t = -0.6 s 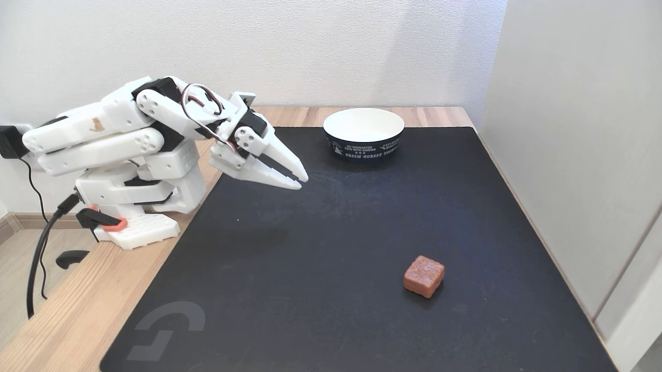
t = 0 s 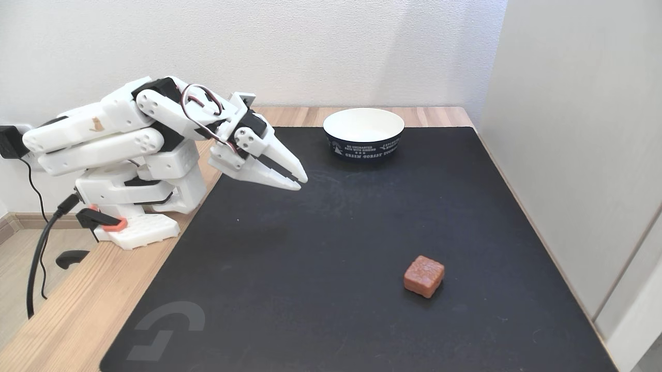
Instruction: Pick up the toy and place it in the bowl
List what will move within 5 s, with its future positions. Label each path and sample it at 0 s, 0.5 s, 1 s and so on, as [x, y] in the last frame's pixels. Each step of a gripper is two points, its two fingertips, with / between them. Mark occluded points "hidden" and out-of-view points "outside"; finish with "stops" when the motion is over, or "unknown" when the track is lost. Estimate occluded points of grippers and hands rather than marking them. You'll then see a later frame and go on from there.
gripper: [303, 186]/[303, 185] [303, 186]/[303, 185] [303, 186]/[303, 185] [304, 186]/[326, 157] [294, 174]/[316, 145] [299, 158]/[327, 143] [346, 224]/[387, 240] [401, 227]/[449, 238] [394, 255]/[439, 272] [391, 277]/[435, 299] [392, 280]/[421, 294]

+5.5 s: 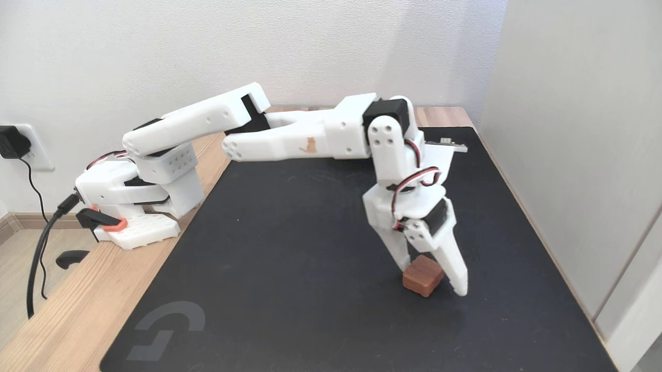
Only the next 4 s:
brown toy block: [423, 276] [424, 276] [433, 260] [433, 108] [364, 78] [354, 116] [360, 132] stops
gripper: [415, 284]/[445, 296] [413, 283]/[424, 287] [433, 260]/[439, 261] [431, 42]/[436, 38] [352, 101]/[355, 98] [349, 112]/[359, 106] [355, 113]/[356, 112] [322, 162]/[322, 161] [305, 181]/[305, 180]

